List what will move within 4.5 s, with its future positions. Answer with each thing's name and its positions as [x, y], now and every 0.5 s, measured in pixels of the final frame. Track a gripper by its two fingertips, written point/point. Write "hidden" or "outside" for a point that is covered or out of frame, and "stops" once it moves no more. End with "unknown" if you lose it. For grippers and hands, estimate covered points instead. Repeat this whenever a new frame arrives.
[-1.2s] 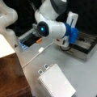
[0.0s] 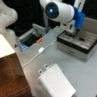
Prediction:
jewelry box lid: [84, 24] [85, 22] [86, 20] [87, 19] [88, 19] stops
gripper: [80, 17]/[81, 15] [83, 13]/[84, 11] [85, 10]/[86, 8] [86, 11]/[89, 3] [86, 13]/[91, 1] [87, 12]/outside [82, 11]/outside [75, 15]/[83, 2] [61, 22]/[70, 12] [55, 29]/[64, 20]

